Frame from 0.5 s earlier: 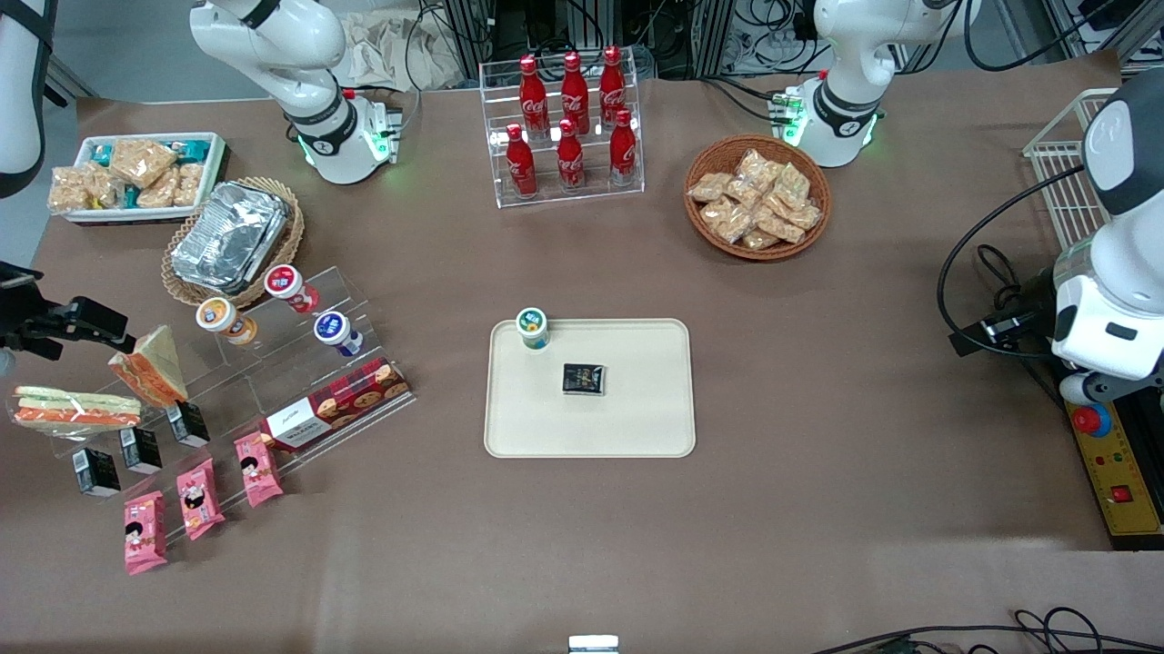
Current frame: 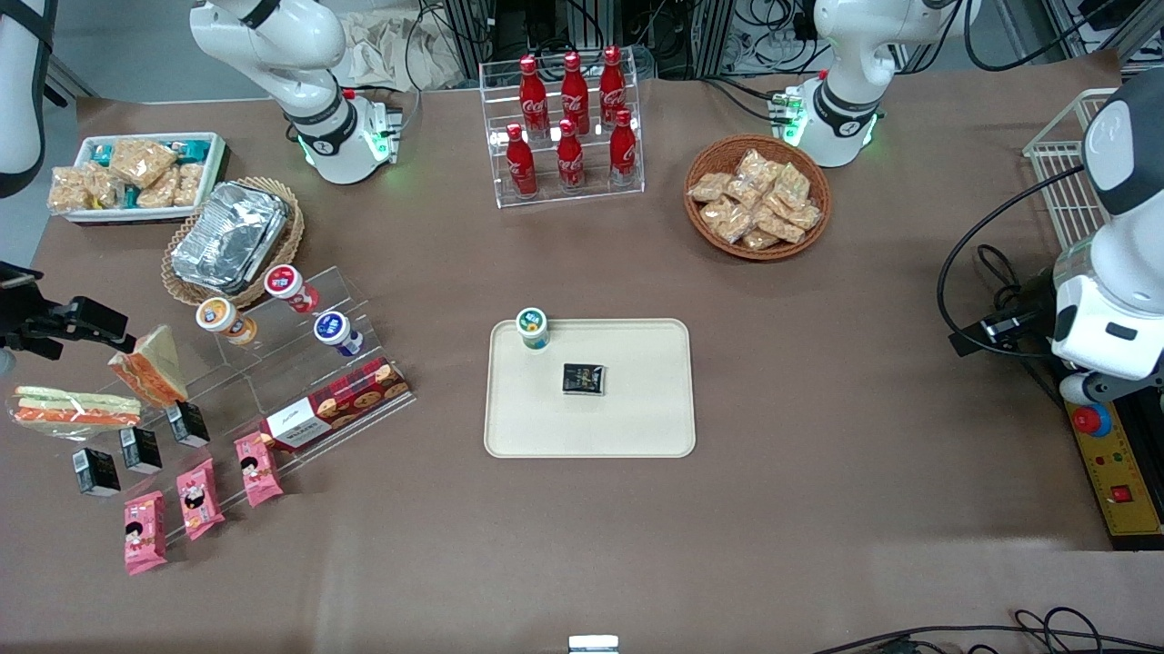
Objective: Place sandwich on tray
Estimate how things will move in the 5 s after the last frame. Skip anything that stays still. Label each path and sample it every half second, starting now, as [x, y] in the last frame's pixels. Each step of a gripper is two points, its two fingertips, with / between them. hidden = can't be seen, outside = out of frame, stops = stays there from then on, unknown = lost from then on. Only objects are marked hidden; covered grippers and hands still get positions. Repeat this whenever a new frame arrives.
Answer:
wrapped sandwich: [76, 412] [76, 412] [76, 412] [76, 412] [76, 412] [76, 412] [76, 412] [81, 422] [57, 427] [75, 393] [178, 367]
left black gripper: [133, 347]/[127, 325] [114, 357]/[97, 324] [94, 367]/[67, 322] [62, 387]/[42, 332] [47, 413]/[51, 352] [34, 435]/[48, 374] [44, 448]/[55, 389] [57, 439]/[56, 402] [33, 439]/[25, 408] [58, 411]/[44, 385] [161, 390]/[150, 370]

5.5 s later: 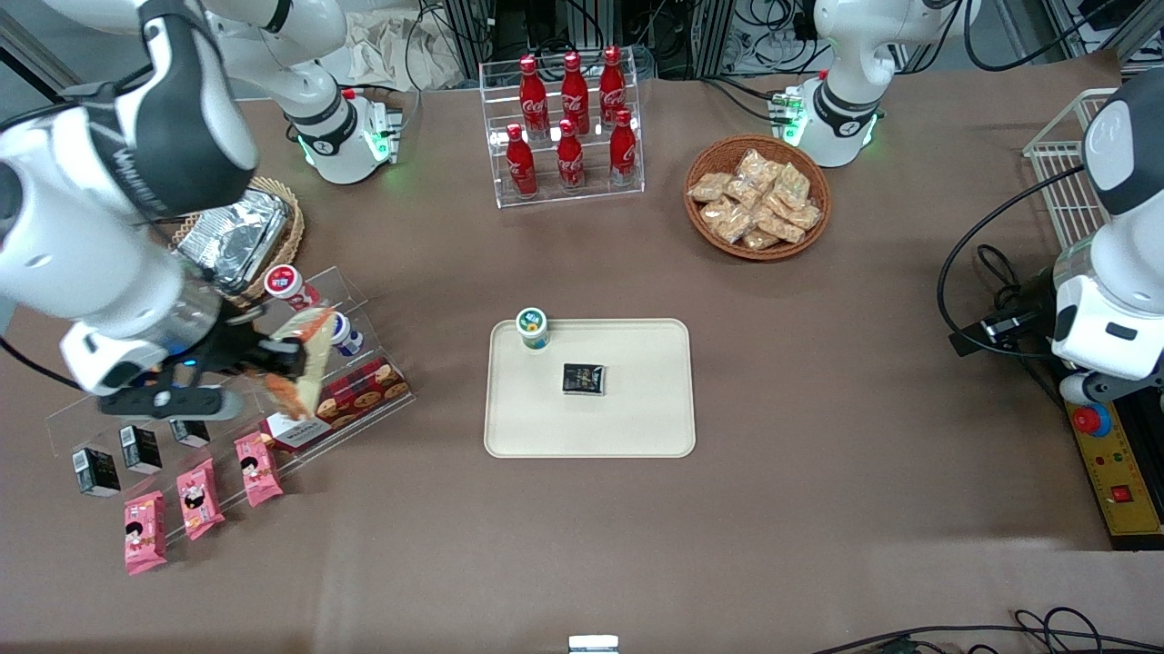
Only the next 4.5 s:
wrapped sandwich: [304, 360] [411, 375] [517, 391] [578, 404] [580, 414] [584, 417] [589, 409] stops
left black gripper: [300, 367]/[296, 349] [405, 382]/[410, 364] [511, 397]/[524, 380] [572, 410]/[588, 394] [577, 422]/[590, 405] [584, 428]/[598, 408] [587, 422]/[607, 398] [538, 401]/[555, 378] [426, 345]/[436, 325] [293, 318]/[299, 297]

